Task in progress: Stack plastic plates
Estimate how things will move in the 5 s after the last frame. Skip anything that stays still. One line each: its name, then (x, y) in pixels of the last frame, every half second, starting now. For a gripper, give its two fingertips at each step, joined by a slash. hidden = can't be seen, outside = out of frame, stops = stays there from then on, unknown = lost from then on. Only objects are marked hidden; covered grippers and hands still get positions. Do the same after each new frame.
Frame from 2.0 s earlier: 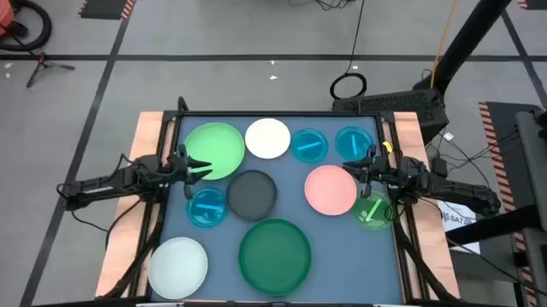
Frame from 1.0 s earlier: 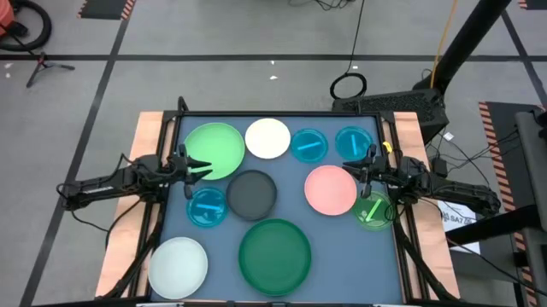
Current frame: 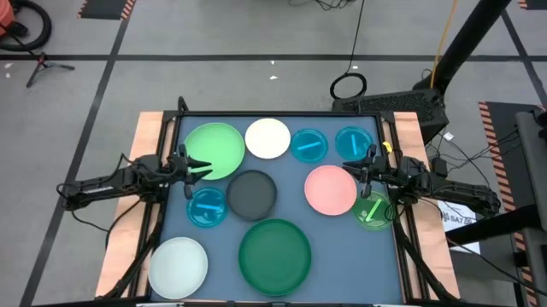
robot's left gripper: (211, 164)/(212, 170) (211, 164)/(212, 170) (207, 156)/(207, 161) (205, 152)/(205, 156) (197, 143)/(198, 148) (198, 143)/(199, 149) (194, 141)/(194, 146) (197, 145)/(197, 150) (201, 148)/(201, 153) stops
robot's right gripper: (343, 167)/(344, 164) (344, 166)/(344, 163) (346, 161)/(347, 159) (348, 151)/(348, 149) (322, 149)/(323, 147) (297, 171)/(298, 168) (275, 192)/(275, 189) (275, 201)/(275, 196) (286, 216)/(289, 205) (298, 223)/(305, 214) (292, 221)/(299, 212)

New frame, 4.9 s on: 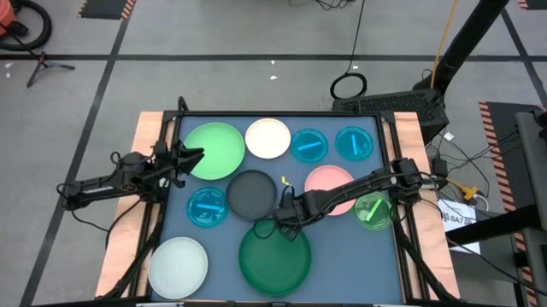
dark green plate: (274, 257) (275, 258) (279, 261) (277, 259) (277, 258) (277, 258) (276, 258) (272, 237) (264, 202) (257, 166) (248, 155)
robot's left gripper: (203, 150)/(203, 154) (204, 150)/(204, 155) (204, 151)/(204, 155) (204, 151)/(204, 155) (205, 151)/(204, 156) (205, 152)/(205, 156) (205, 152)/(205, 156) (205, 152)/(205, 156) (203, 150)/(202, 154) (197, 143)/(196, 147) (180, 131)/(179, 136)
robot's right gripper: (293, 221)/(300, 213) (286, 221)/(293, 213) (283, 221)/(287, 215) (285, 218)/(285, 217) (291, 221)/(292, 219) (289, 227)/(296, 216) (289, 227)/(293, 221) (290, 221)/(290, 221) (289, 205)/(289, 205) (279, 136)/(279, 136) (265, 114)/(265, 114)

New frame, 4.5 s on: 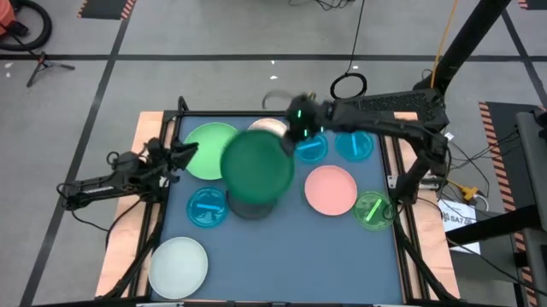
dark green plate: (257, 166) (248, 155) (239, 144) (230, 137) (224, 142) (217, 147) (213, 150) stops
pink plate: (331, 190) (331, 190) (331, 190) (331, 190) (331, 190) (331, 190) (331, 190) (331, 190) (331, 190) (329, 185) (322, 176)
robot's left gripper: (197, 143)/(196, 147) (180, 131)/(179, 136) (180, 131)/(181, 136) (181, 131)/(181, 136) (181, 131)/(181, 137) (182, 132)/(183, 137) stops
robot's right gripper: (279, 136)/(279, 136) (265, 114)/(265, 114) (260, 115)/(261, 115) (255, 119)/(255, 118) (249, 118)/(254, 116) (249, 129)/(253, 125) (258, 156)/(262, 152) (290, 182)/(295, 177) (302, 195)/(308, 190) stops

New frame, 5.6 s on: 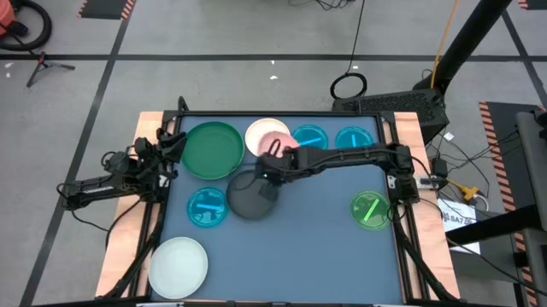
pink plate: (279, 154) (254, 136) (232, 131) (224, 139) (215, 146) (212, 149) stops
robot's right gripper: (270, 174)/(270, 174) (249, 158)/(249, 158) (232, 155)/(232, 155) (233, 161)/(233, 161) (230, 166)/(230, 160) (235, 167)/(236, 161) (262, 187)/(266, 181) (267, 180)/(271, 172) (272, 177)/(275, 169) (286, 177)/(288, 171) (279, 177)/(286, 173)

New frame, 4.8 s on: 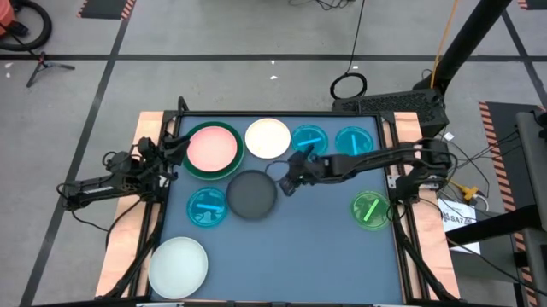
dark gray plate: (251, 194) (251, 194) (251, 194) (251, 195) (251, 197) (253, 181) (240, 154) (231, 149) (222, 151) (215, 150) (214, 150)
robot's left gripper: (189, 136)/(189, 141) (188, 135)/(188, 140) (188, 135)/(188, 140) (188, 135)/(189, 140) (188, 135)/(189, 140) (187, 135)/(188, 139) (187, 134)/(187, 139) (187, 134)/(187, 139) (187, 134)/(187, 139) (189, 135)/(190, 140) (203, 143)/(203, 147)
robot's right gripper: (283, 177)/(288, 173) (273, 176)/(280, 171) (266, 182)/(272, 178) (264, 182)/(268, 178) (265, 179)/(266, 179) (269, 164)/(269, 164) (256, 134)/(256, 134) (245, 129)/(247, 128) (242, 129)/(248, 127) (240, 142)/(245, 137) (271, 158)/(275, 150)

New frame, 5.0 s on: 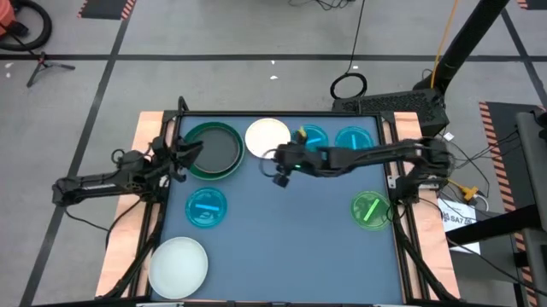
large off-white plate: (178, 268) (178, 268) (178, 268) (178, 268) (178, 268) (178, 268) (178, 268) (180, 271) (188, 257) (204, 218) (220, 179)
robot's left gripper: (203, 143)/(203, 147) (230, 161)/(230, 165) (208, 194)/(209, 200) (185, 216)/(186, 221) (180, 222)/(182, 232) (181, 230)/(182, 243) (186, 236)/(186, 249) (186, 238)/(187, 248) (187, 243)/(187, 243) (201, 229)/(201, 230) (198, 160)/(198, 161)
robot's right gripper: (271, 158)/(275, 150) (287, 161)/(290, 153) (291, 165)/(294, 157) stops

